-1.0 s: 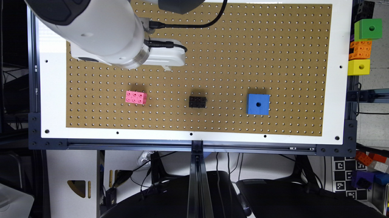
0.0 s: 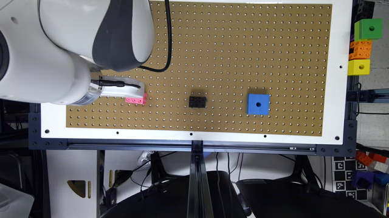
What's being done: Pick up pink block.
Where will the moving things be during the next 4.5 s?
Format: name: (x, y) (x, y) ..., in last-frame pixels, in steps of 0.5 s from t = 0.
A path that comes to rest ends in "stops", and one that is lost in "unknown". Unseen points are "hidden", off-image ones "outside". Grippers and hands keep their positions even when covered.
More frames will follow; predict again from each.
gripper: (116, 92) (120, 92) (126, 96) (131, 99) (135, 99) (137, 99) (137, 98) (137, 99) (131, 99) (127, 99)

